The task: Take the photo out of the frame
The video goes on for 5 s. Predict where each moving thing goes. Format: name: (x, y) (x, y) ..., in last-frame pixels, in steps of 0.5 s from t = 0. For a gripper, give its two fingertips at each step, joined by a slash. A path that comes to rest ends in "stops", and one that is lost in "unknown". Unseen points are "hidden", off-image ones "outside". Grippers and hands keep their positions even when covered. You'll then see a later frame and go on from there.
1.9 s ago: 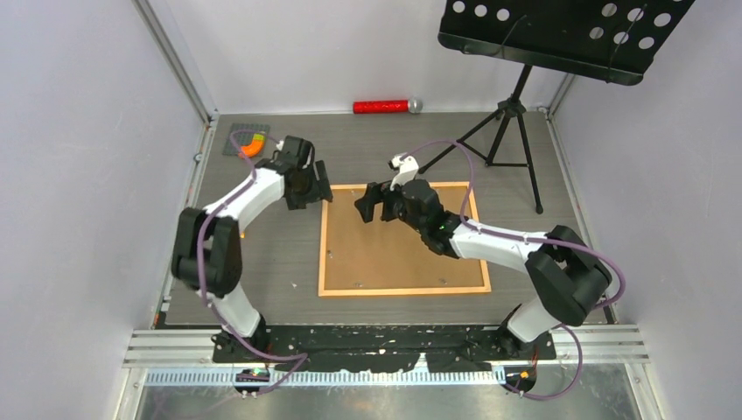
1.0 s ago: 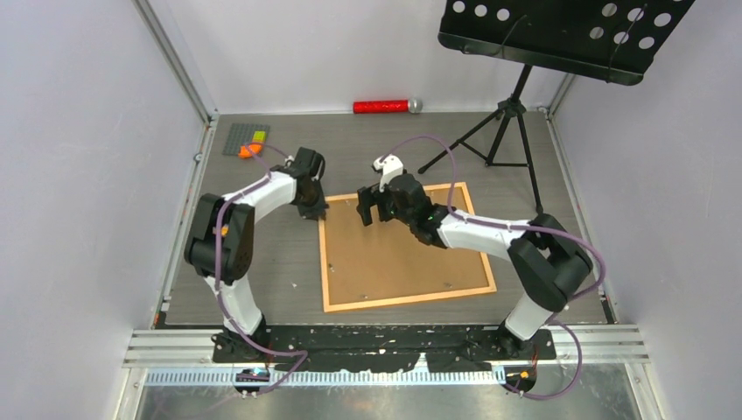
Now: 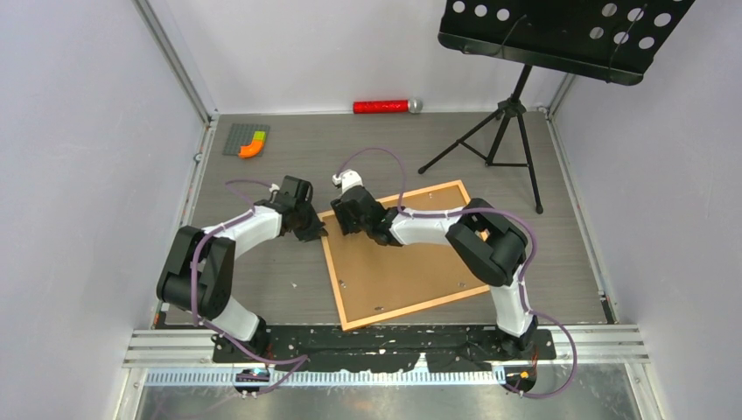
robot's left gripper: (325, 235)/(325, 235) (325, 236)/(326, 235) (327, 236)/(327, 235) (330, 236)/(331, 235) (331, 235)/(332, 235) (331, 235)/(332, 235) (329, 241)/(330, 241) (318, 228)/(347, 229) (355, 189)/(378, 202) (353, 209)/(370, 223) (353, 223)/(354, 223)
robot's right gripper: (341, 221)/(356, 213) (343, 215)/(349, 211) (347, 210)/(348, 210) (365, 206)/(366, 206) (355, 208)/(358, 208) (342, 214)/(343, 213) (351, 198)/(366, 192) (420, 174)/(449, 173) (433, 182)/(465, 178) (444, 190)/(477, 189) (444, 192)/(477, 191)

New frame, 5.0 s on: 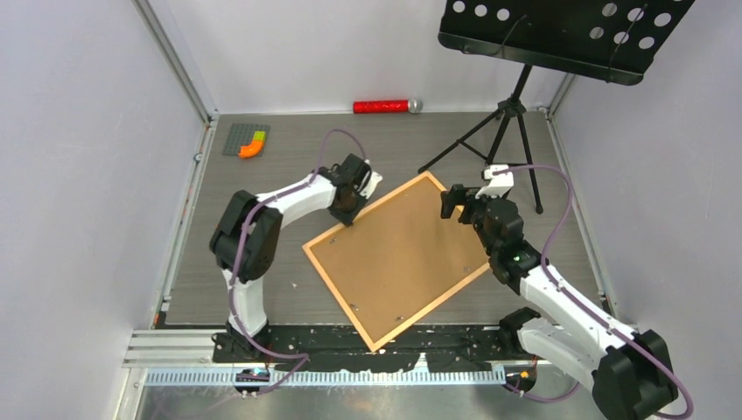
orange wooden picture frame: (401, 252) (389, 250) (386, 250) (389, 252) (396, 254) (401, 256) stops
brown backing board: (401, 252) (389, 250) (386, 250) (389, 252) (396, 254) (401, 256) stops
robot's left gripper: (348, 224)/(349, 225) (319, 251)/(321, 251) (321, 252)/(323, 252) (325, 253)/(326, 254) (339, 262)/(340, 262) stops
robot's right gripper: (443, 193)/(476, 192) (389, 200)/(414, 187) (353, 208)/(365, 191) (351, 209)/(361, 192) (356, 218)/(366, 201) (360, 213)/(369, 197) (360, 205)/(365, 188) (360, 208)/(364, 197) (360, 208)/(362, 203) stops

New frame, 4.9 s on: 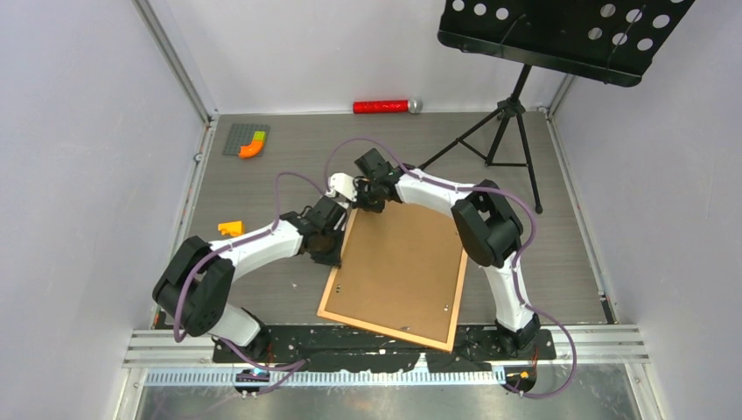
orange wooden picture frame: (401, 259) (401, 259) (401, 259) (401, 258) (405, 259) (400, 263) (400, 263) (400, 263) (390, 260) (374, 252) (391, 250)
brown backing board: (401, 259) (401, 259) (401, 259) (401, 258) (405, 259) (400, 263) (400, 263) (400, 263) (390, 260) (374, 252) (391, 250)
robot's left gripper: (337, 266)/(338, 266) (338, 267)/(339, 267) (337, 269)/(338, 269) (338, 268)/(339, 268) (343, 270)/(344, 270) (314, 275)/(347, 276) (325, 188)/(357, 193) (338, 198)/(355, 202) (344, 204)/(344, 204) (295, 218)/(296, 218) (304, 243)/(305, 241)
robot's right gripper: (364, 211)/(365, 207) (357, 216)/(359, 209) (362, 205)/(368, 198) (363, 201)/(367, 199) (365, 190)/(368, 189) (369, 188)/(397, 179) (417, 175)/(444, 174) (433, 179)/(462, 180) (436, 179)/(464, 184) (427, 186)/(454, 191) (423, 186)/(448, 191)

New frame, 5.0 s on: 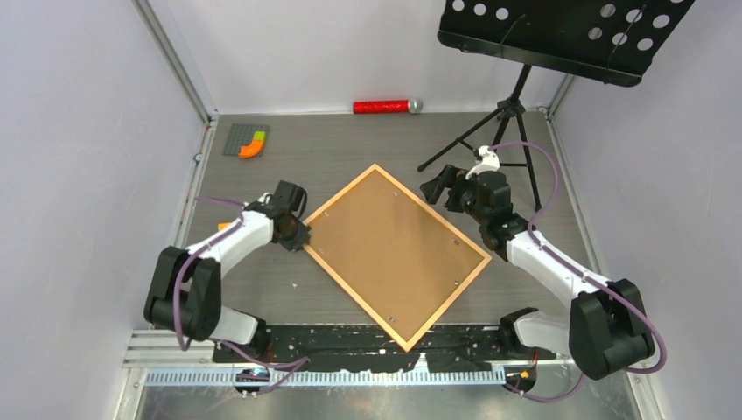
orange wooden picture frame: (392, 249) (392, 249) (393, 249) (396, 242) (401, 230) (410, 230) (413, 230) (410, 227) (408, 224) (409, 224) (403, 220)
brown backing board: (392, 249) (392, 249) (393, 249) (396, 242) (401, 230) (410, 230) (413, 230) (410, 227) (408, 224) (409, 224) (403, 220)
robot's left gripper: (304, 243)/(305, 241) (302, 208)/(335, 209) (301, 216)/(326, 218) (312, 234)/(313, 234) (314, 248)/(316, 248) (329, 261)/(330, 261) (329, 264)/(331, 264) (329, 263)/(330, 263) (332, 265)/(333, 265) (332, 262)/(334, 262) (326, 259)/(328, 259)
robot's right gripper: (423, 186)/(448, 191) (415, 188)/(440, 192) (414, 186)/(439, 190) (414, 185)/(439, 189) (394, 194)/(418, 187) (331, 248)/(340, 225) (337, 241)/(343, 227) (337, 234)/(340, 228) (345, 216)/(348, 214) (359, 195)/(386, 186) (399, 171)/(426, 159)

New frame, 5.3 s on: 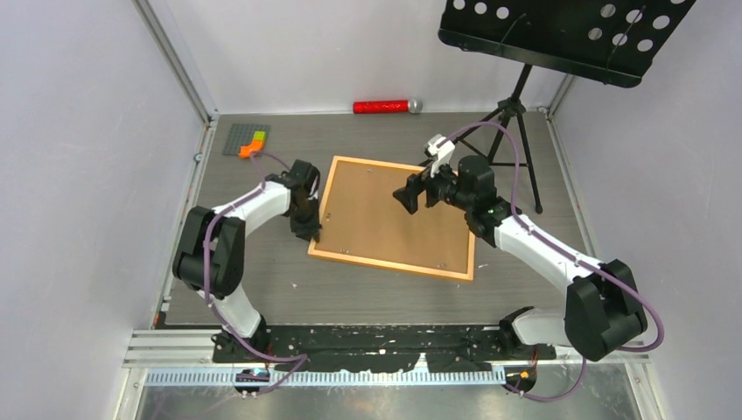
orange wooden picture frame: (398, 216) (398, 214) (398, 213) (389, 213) (381, 212) (368, 217) (356, 214) (344, 207) (341, 205) (346, 212) (361, 194)
brown backing board: (398, 216) (398, 214) (398, 213) (389, 213) (381, 212) (368, 217) (356, 214) (344, 207) (341, 205) (346, 212) (360, 197)
robot's left gripper: (315, 239)/(318, 239) (297, 213)/(328, 210) (271, 250)/(302, 239) (269, 255)/(298, 241) (280, 247)/(304, 232) (302, 229)/(316, 213) (304, 215)/(307, 211) (289, 211)/(292, 206) (287, 208)/(291, 202) (278, 223)/(297, 195) (280, 219)/(293, 200)
robot's right gripper: (394, 194)/(417, 175) (381, 242)/(394, 214) (377, 268)/(380, 241) (377, 260)/(377, 257) (357, 251)/(359, 247) (329, 242)/(331, 239) (321, 241)/(324, 237) (332, 254)/(341, 220) (336, 256)/(344, 227) (338, 231)/(341, 222) (312, 212)/(317, 203)

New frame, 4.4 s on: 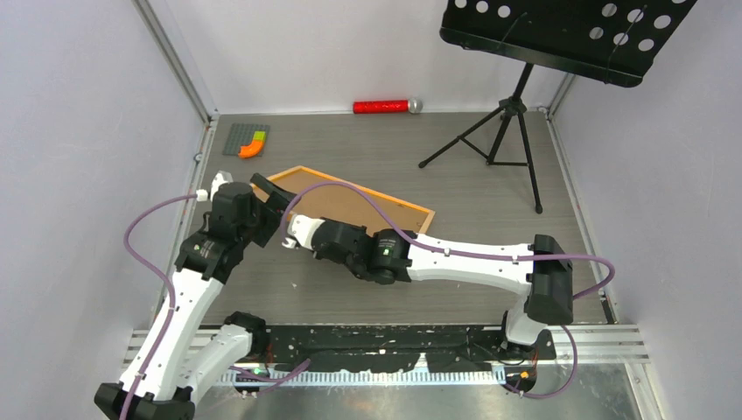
orange wooden picture frame: (344, 213) (359, 196) (374, 179) (376, 181) (355, 225) (358, 231) (359, 234) (362, 234) (381, 240) (413, 251) (431, 256)
brown backing board: (344, 213) (358, 198) (372, 183) (374, 187) (351, 229) stops
photo of plant by window: hidden hidden hidden (369, 190) (344, 227) stops
robot's left gripper: (278, 222)/(296, 195) (280, 219)/(293, 199) (271, 219)/(288, 195) (274, 220)/(295, 197) (283, 235)/(307, 213) (284, 247)/(311, 227) (281, 252)/(310, 233) (283, 255)/(311, 238) (276, 250)/(306, 233) (287, 252)/(315, 237) (285, 245)/(314, 230)
robot's right gripper: (340, 234)/(343, 225) (315, 210)/(321, 202) (322, 192)/(329, 184) (398, 167)/(404, 168) (395, 219)/(399, 223) (398, 230)/(407, 237) (412, 227)/(434, 228) (408, 225)/(413, 224) (442, 231)/(447, 230) (480, 261)/(486, 262) (484, 259)/(513, 265)

